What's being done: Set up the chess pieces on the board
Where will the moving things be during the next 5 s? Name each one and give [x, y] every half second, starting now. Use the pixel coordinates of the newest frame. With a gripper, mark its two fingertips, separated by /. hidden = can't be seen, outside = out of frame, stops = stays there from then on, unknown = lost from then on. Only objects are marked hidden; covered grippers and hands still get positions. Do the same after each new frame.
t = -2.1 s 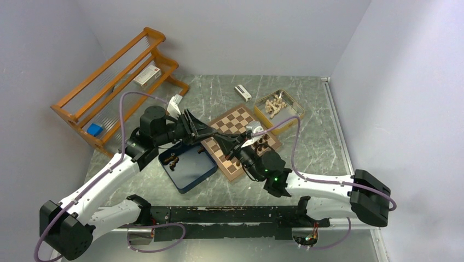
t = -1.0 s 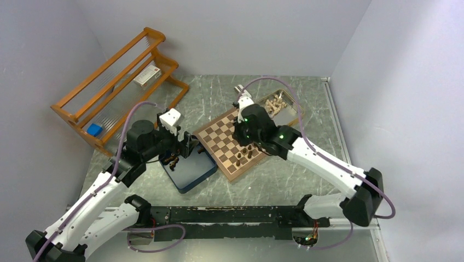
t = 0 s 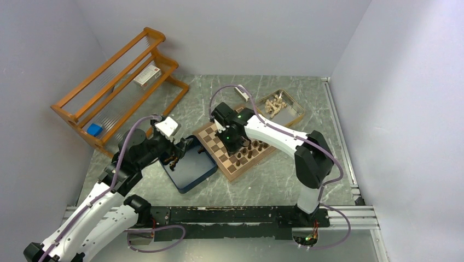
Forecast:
robot's left gripper: [174, 122]/[192, 138] [172, 121]/[190, 136] [171, 121]/[190, 136] [171, 121]/[190, 136] [171, 121]/[190, 136] [171, 121]/[190, 136] [165, 122]/[186, 132] [181, 131]/[196, 136] [188, 146]/[198, 150] [197, 145]/[202, 150] [200, 149]/[202, 152]
robot's right gripper: [231, 154]/[231, 154] [233, 155]/[233, 155] [232, 157]/[233, 157] [233, 159]/[234, 158] [232, 160]/[235, 158] [232, 160]/[235, 158] [230, 155]/[236, 151] [233, 133]/[246, 128] [242, 127]/[264, 121] [248, 125]/[271, 119] [251, 123]/[273, 117]

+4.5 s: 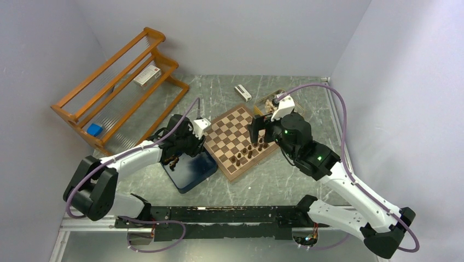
dark chess pawn: [202, 151] hidden hidden hidden hidden [209, 148] [215, 151] [216, 155] [216, 156] [217, 149] [218, 144]
robot's left gripper: [197, 145]/[202, 150] [200, 149]/[202, 152] [200, 152]/[202, 155] [201, 153]/[201, 153] [200, 148]/[200, 149] [209, 148]/[209, 149] [213, 153]/[214, 154] [216, 155]/[216, 156] [216, 156]/[216, 156] [215, 148]/[216, 150] [213, 138]/[215, 143]
robot's right gripper: [249, 125]/[271, 119] [251, 123]/[273, 117] [250, 123]/[272, 117] [247, 125]/[269, 119] [244, 129]/[263, 123] [227, 144]/[235, 135] [222, 154]/[222, 138] [216, 160]/[214, 151] [216, 156]/[215, 153] [216, 149]/[216, 146] [218, 144]/[219, 141]

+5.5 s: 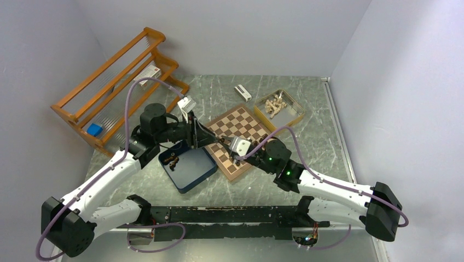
robot's left gripper: [215, 135]/[218, 139] [218, 135]/[220, 137] [219, 136]/[220, 138] [220, 137]/[220, 138] [218, 137]/[219, 138] [220, 142]/[221, 143] [228, 152]/[229, 153] [227, 158]/[228, 160] stops
robot's right gripper: [219, 140]/[221, 137] [220, 139]/[221, 136] [220, 139]/[222, 136] [220, 139]/[222, 136] [222, 147]/[233, 131] [241, 132]/[262, 128] [268, 124]/[286, 132] [272, 122]/[290, 131] stops

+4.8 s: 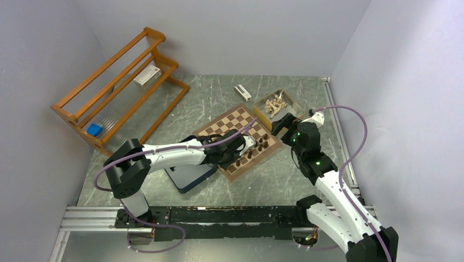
robot's left gripper: [227, 162]/[228, 163] [228, 161]/[229, 162] [227, 158]/[231, 164] [229, 144]/[238, 156] [190, 109]/[210, 115] [173, 108]/[193, 109] [150, 91]/[174, 91] [147, 93]/[170, 93] [142, 92]/[166, 92] stops
robot's right gripper: [274, 123]/[291, 131] [274, 123]/[291, 132] [273, 123]/[290, 132] [271, 123]/[288, 131] [256, 127]/[266, 131] [214, 145]/[221, 142] [180, 161]/[185, 154] [172, 169]/[173, 163] stops

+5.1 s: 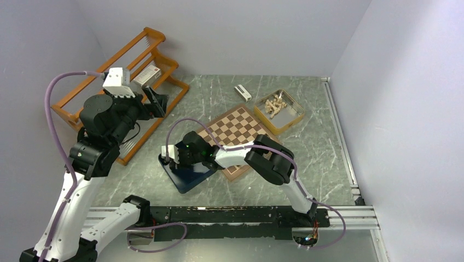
dark chess piece: hidden [174, 157] [193, 138] [222, 127] hidden hidden hidden hidden hidden hidden hidden
robot's left gripper: [143, 95]/[167, 95] [147, 101]/[171, 101] [152, 100]/[175, 102] [172, 116]/[191, 119] [176, 127]/[194, 132] stops
robot's right gripper: [170, 166]/[170, 164] [174, 158]/[174, 156] [192, 136]/[193, 135] [234, 124]/[235, 123] [266, 131]/[268, 131] [278, 137]/[279, 137] [278, 137]/[280, 137] [277, 137]/[279, 138] stops

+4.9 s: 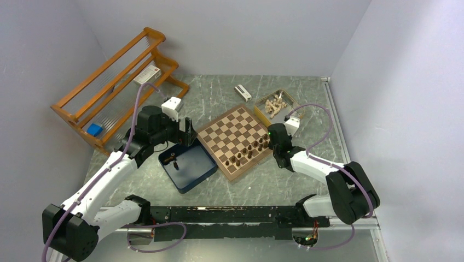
robot's right gripper: [274, 139]/[276, 139] [274, 139]/[275, 139] [274, 139]/[275, 140] [274, 139]/[275, 140] [273, 139]/[276, 140] [272, 139]/[275, 140] [272, 139]/[275, 140] [272, 139]/[276, 140] [271, 138]/[274, 139] [269, 136]/[275, 138] [263, 122]/[272, 124]

